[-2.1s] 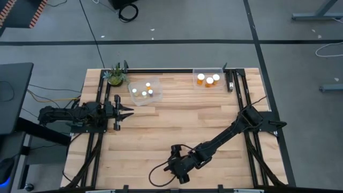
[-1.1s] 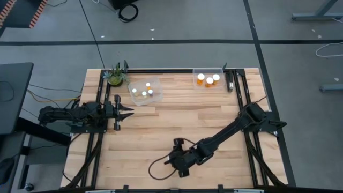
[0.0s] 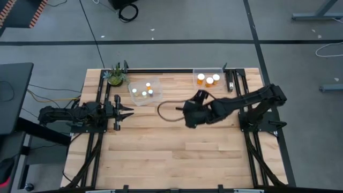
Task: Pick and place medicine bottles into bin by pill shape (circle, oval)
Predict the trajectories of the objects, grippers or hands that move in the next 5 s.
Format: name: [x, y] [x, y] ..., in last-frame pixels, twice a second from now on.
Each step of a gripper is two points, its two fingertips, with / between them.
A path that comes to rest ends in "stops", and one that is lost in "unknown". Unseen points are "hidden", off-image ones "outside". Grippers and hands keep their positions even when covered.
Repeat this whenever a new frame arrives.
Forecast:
robot's right gripper: [187, 110]/[190, 101] [194, 88]/[198, 81] [202, 72]/[208, 66] [205, 69]/[211, 64] [205, 75]/[211, 71] [204, 76]/[210, 72] [204, 77]/[210, 73] [204, 77]/[210, 73] [204, 77]/[210, 73] [204, 77]/[211, 73] [204, 74]/[210, 69]

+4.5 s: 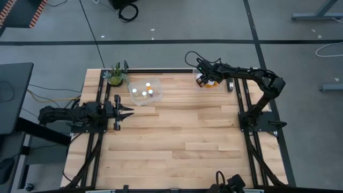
robot's right gripper: [204, 77]/[211, 73] [204, 74]/[210, 69] [206, 79]/[211, 74] [210, 89]/[212, 83] [210, 96]/[212, 90] [208, 103]/[209, 97] [208, 116]/[207, 111] [208, 117]/[207, 112] [210, 117]/[209, 112] [214, 113]/[213, 109] [214, 114]/[213, 109]

